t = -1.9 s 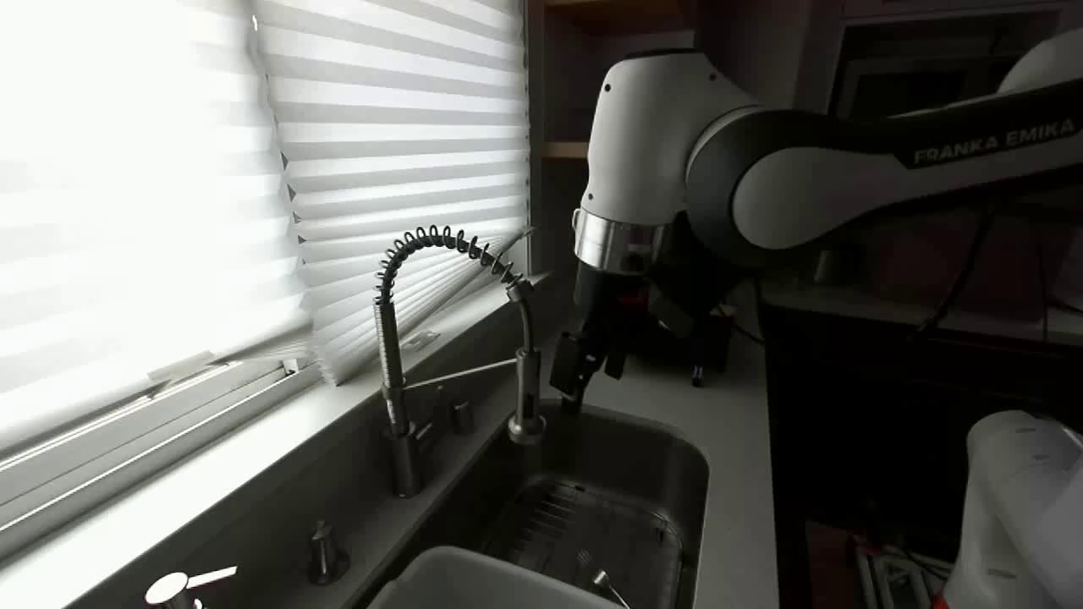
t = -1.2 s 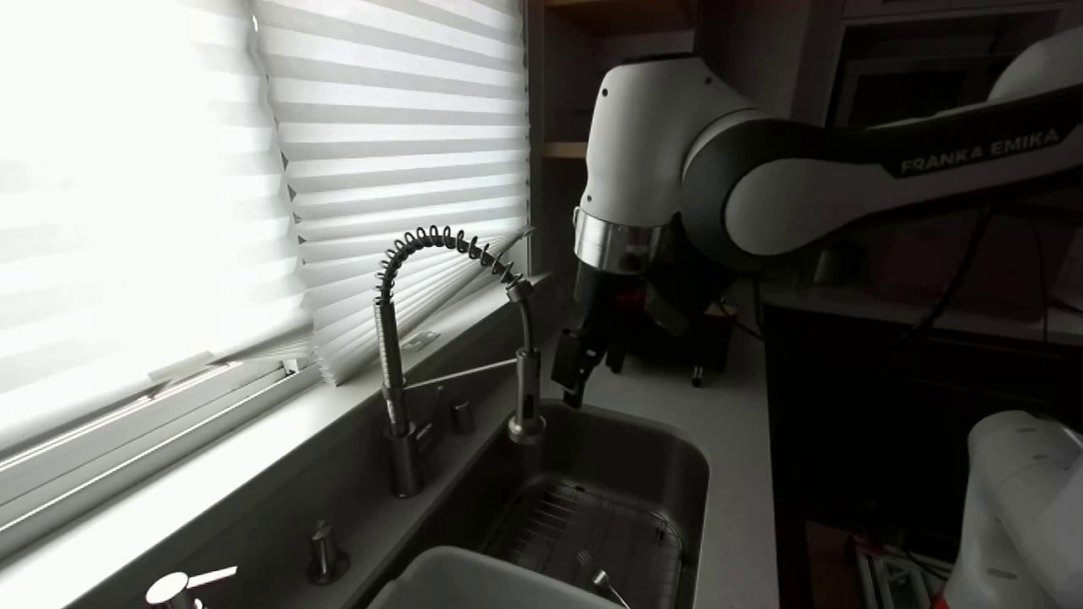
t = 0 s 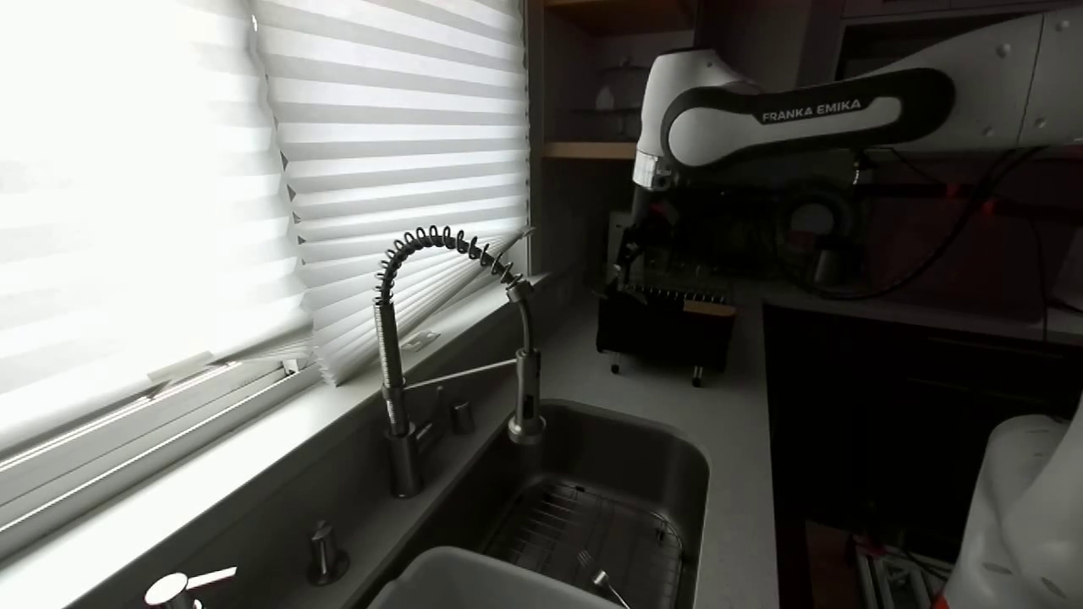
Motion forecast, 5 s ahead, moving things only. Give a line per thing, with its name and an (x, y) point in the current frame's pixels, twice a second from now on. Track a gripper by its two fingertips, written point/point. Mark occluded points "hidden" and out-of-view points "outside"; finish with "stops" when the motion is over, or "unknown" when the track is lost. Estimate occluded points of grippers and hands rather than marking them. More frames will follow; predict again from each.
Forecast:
gripper: (662, 272)/(624, 284) (660, 269)/(619, 271) (664, 278)/(623, 276) (666, 275)/(625, 273) (677, 280)/(639, 282) (670, 285)/(633, 290) (667, 289)/(631, 294) (658, 294)/(626, 298) (645, 296)/(633, 298) (639, 296)/(639, 296) (643, 286)/(630, 288)

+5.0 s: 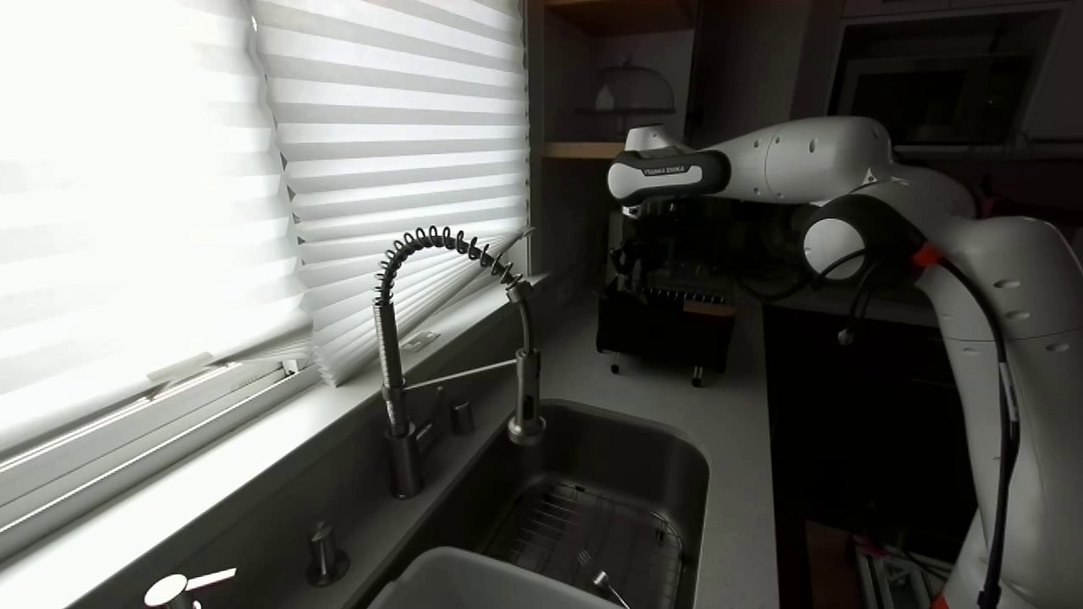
gripper: (643, 286)/(630, 288) (654, 283)/(625, 289) (657, 288)/(627, 296) (653, 286)/(624, 295) (648, 289)/(626, 296) (640, 295)/(632, 298) (638, 285)/(630, 289) (636, 251)/(628, 254) (631, 227)/(622, 229) (615, 233)/(606, 235) (609, 251)/(600, 253)

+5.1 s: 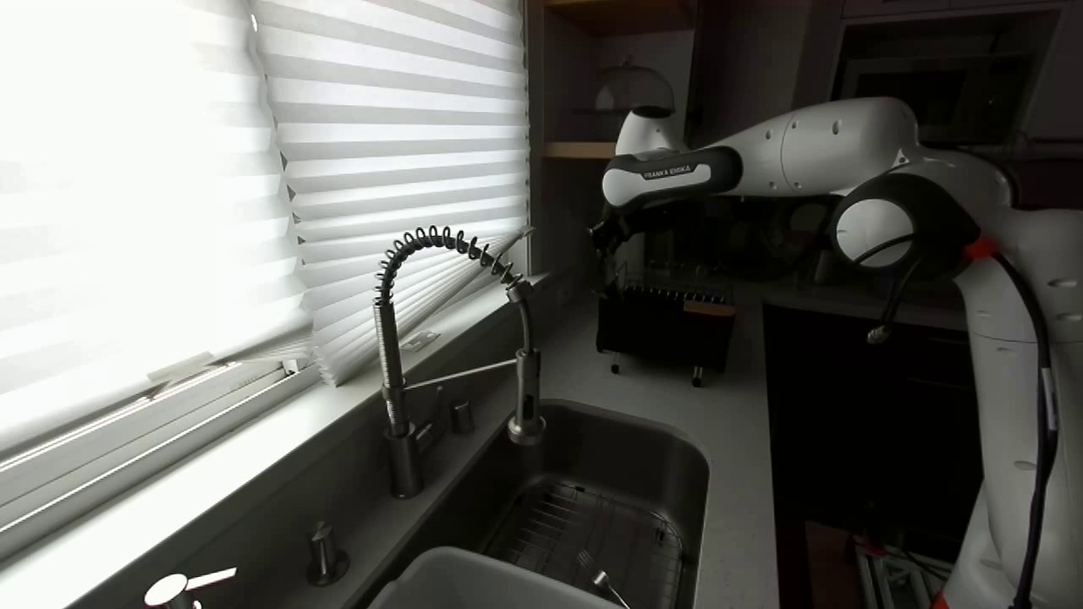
gripper: (610, 256)/(601, 258) (612, 268)/(603, 272) (608, 282)/(600, 285) (605, 283)/(597, 286) (603, 286)/(586, 294) (608, 280)/(580, 292) (624, 287)/(590, 294) (614, 289)/(579, 296) (605, 284)/(574, 296) (600, 286)/(586, 295) (601, 283)/(593, 289)

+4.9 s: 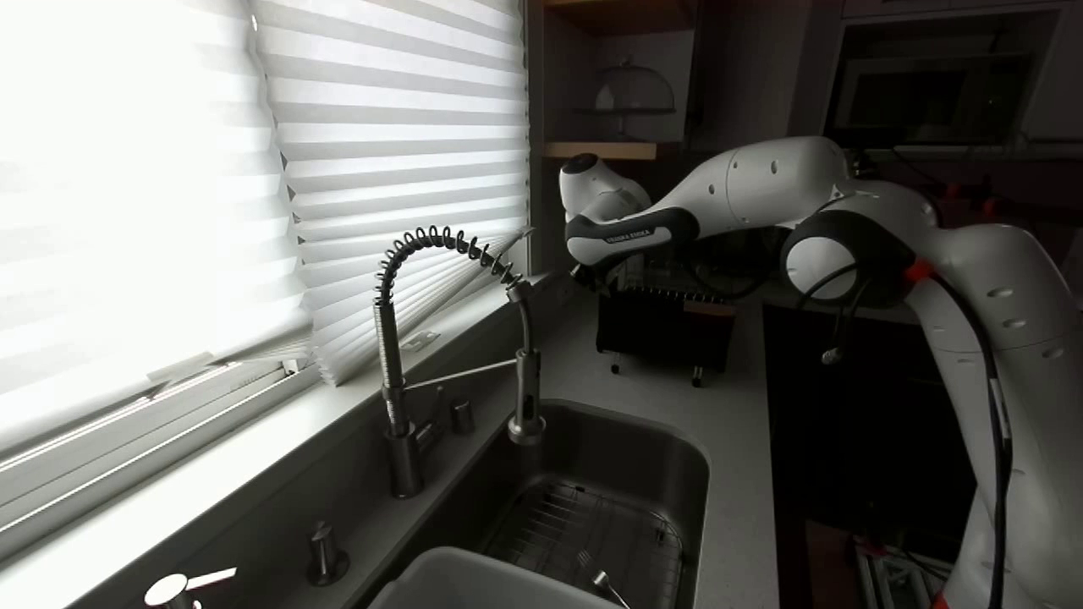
gripper: (601, 284)/(594, 289) (606, 280)/(598, 286) (609, 272)/(601, 277) (612, 258)/(604, 263) (613, 226)/(604, 231) (633, 242)/(615, 252) (667, 260)/(633, 272) (669, 279)/(635, 282) (660, 293)/(627, 290) stops

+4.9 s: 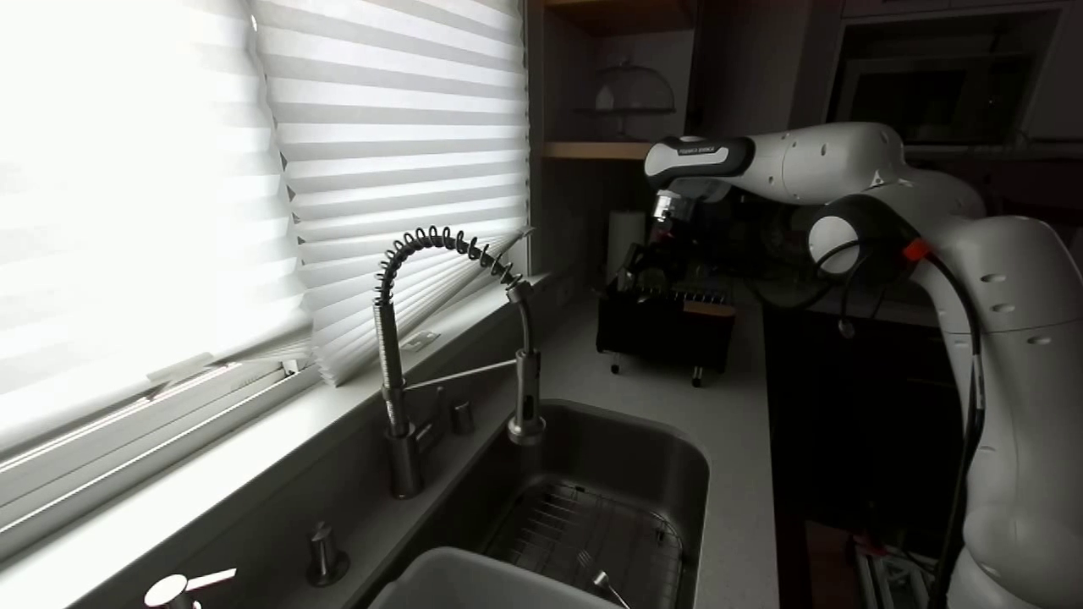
metal fork: (616, 310) (616, 310) (616, 310) (616, 310) (615, 310) (613, 309) (611, 306) (610, 300) (612, 291) (621, 281) (629, 272)
gripper: (664, 298)/(633, 292) (655, 298)/(624, 290) (641, 291)/(611, 283) (630, 291)/(600, 284) (619, 287)/(589, 281) (611, 285)/(582, 280) (598, 284)/(586, 282) (596, 272)/(595, 272) (600, 257)/(599, 257) (604, 221)/(603, 220) (614, 224)/(612, 224)

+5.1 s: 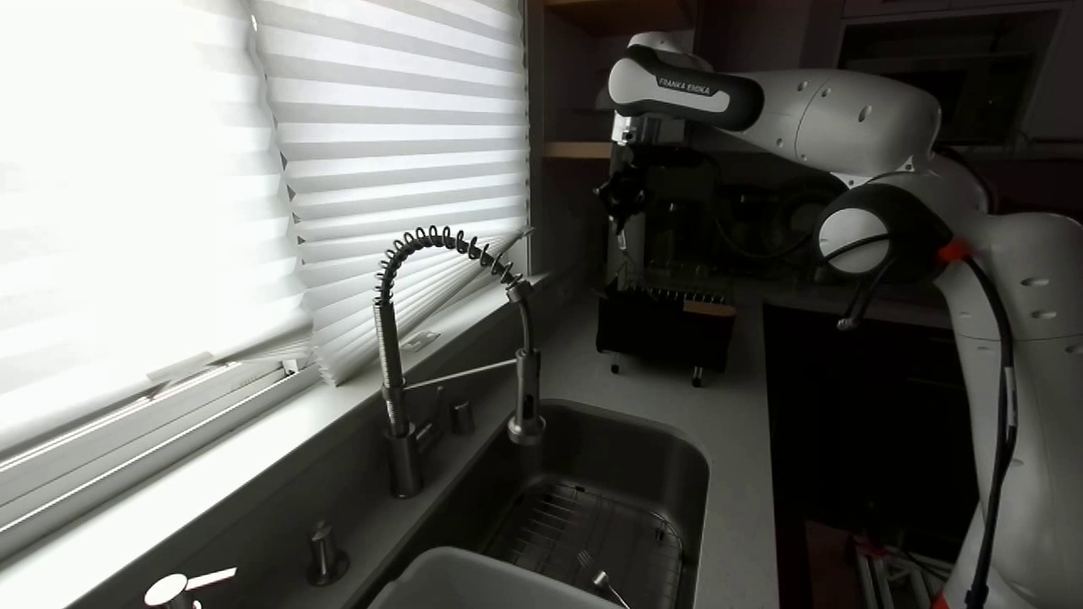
metal fork: (631, 269) (646, 306) (653, 336) (647, 355) (643, 371) (644, 382) (644, 392) stops
gripper: (618, 234)/(617, 234) (628, 275)/(628, 276) (622, 316)/(621, 317) (614, 343)/(613, 344) (610, 363)/(609, 363) (615, 353)/(597, 362) (618, 312)/(581, 324) (611, 271)/(572, 275) (605, 277)/(568, 280) (618, 276)/(582, 283) (622, 286)/(590, 295)

